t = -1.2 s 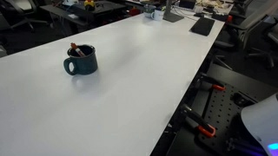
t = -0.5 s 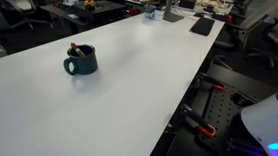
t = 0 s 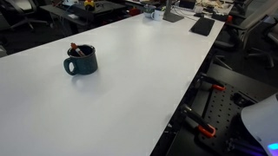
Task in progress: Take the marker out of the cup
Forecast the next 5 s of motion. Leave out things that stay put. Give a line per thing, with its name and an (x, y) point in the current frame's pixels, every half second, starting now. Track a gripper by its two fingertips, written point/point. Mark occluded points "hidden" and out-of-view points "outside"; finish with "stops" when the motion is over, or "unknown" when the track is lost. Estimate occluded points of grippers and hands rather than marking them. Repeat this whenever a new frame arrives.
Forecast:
black robot gripper: outside outside outside outside outside (59, 33)/(77, 21) (69, 42)/(85, 29) (77, 49)/(90, 40) (78, 53)/(89, 46) (75, 55)/(84, 48) (73, 54)/(79, 49)

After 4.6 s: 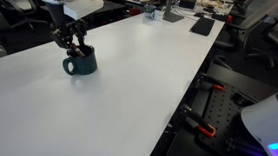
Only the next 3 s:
brown and white marker: (80, 53) (78, 53) (86, 44) (94, 34) (103, 23) (108, 36) (113, 48)
dark green mug: (80, 60) (79, 59) (82, 59) (85, 59) (88, 59) stops
black robot gripper: (74, 55)/(83, 49) (73, 53)/(78, 49) (79, 43)/(83, 38) (85, 31)/(89, 28) (91, 20)/(95, 17) (99, 33)/(104, 29) (107, 45)/(113, 42)

